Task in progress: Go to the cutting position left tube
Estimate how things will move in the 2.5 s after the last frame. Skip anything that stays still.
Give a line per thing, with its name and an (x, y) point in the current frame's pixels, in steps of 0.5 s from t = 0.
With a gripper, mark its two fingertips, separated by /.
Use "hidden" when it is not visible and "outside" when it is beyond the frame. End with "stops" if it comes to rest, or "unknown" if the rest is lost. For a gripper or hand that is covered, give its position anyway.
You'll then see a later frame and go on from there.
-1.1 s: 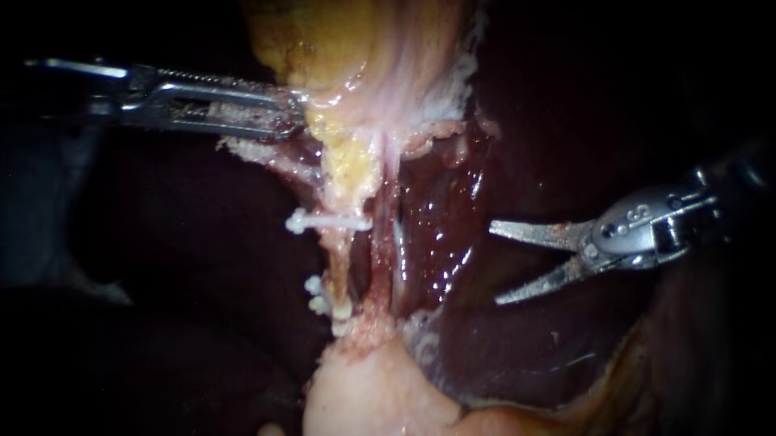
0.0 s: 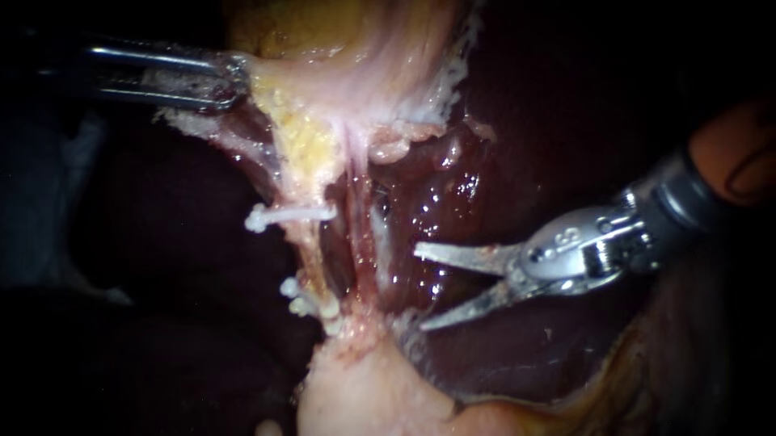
tube with white clips: (308, 240) (310, 240) (310, 240) (313, 240) (305, 251) (297, 262)
right gripper: (416, 249)/(421, 327) (347, 246)/(343, 319) (332, 233)/(335, 299) (289, 236)/(285, 300) (259, 251)/(256, 317) (229, 266)/(227, 334)

